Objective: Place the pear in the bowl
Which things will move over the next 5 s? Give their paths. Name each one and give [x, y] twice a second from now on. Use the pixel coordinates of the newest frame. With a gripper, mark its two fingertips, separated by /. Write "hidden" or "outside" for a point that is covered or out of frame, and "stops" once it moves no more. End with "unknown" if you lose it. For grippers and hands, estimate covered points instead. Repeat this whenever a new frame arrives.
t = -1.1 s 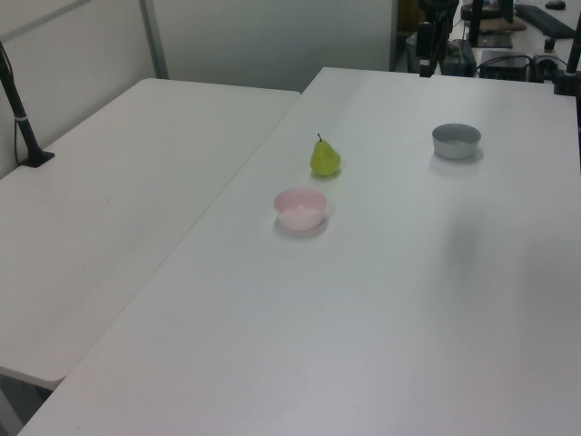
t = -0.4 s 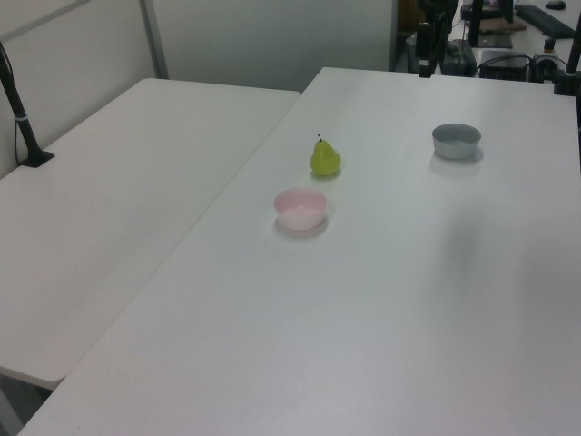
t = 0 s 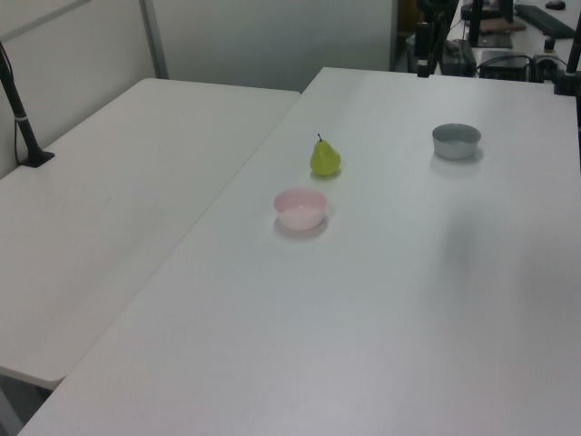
green pear: [325, 159] [325, 159] [325, 159] [325, 159] [325, 159] [325, 159] [325, 159] [324, 158] [323, 156] [320, 129] [329, 100]
gripper: [437, 60]/[424, 77] [416, 64]/[406, 81] [387, 78]/[376, 96] [361, 93]/[348, 110] [348, 112]/[334, 130] [341, 128]/[328, 146] [335, 142]/[322, 160] [331, 150]/[319, 167] [329, 149]/[318, 165] [326, 122]/[314, 138] [336, 91]/[324, 107]

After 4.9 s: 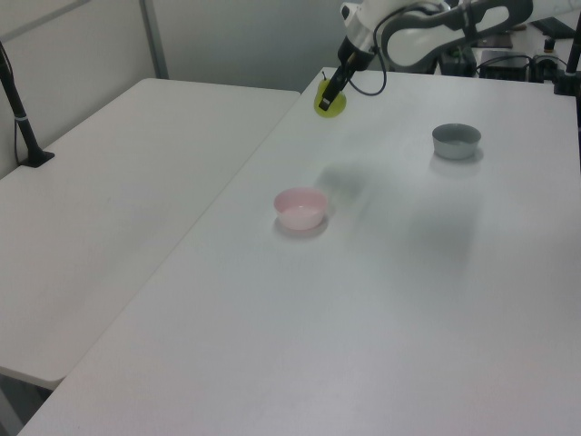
green pear: [330, 99] [322, 113] [310, 142] [306, 168] [301, 181] [300, 186] [302, 189] [304, 196] [305, 202] stops
gripper: [335, 94]/[323, 109] [327, 107]/[316, 123] [314, 138]/[303, 154] [312, 160]/[302, 178] [304, 172]/[294, 191] [304, 177]/[294, 196] [305, 179]/[295, 198] [305, 176]/[294, 197] [305, 172]/[293, 194] [322, 130]/[307, 151] [374, 102]/[361, 121]

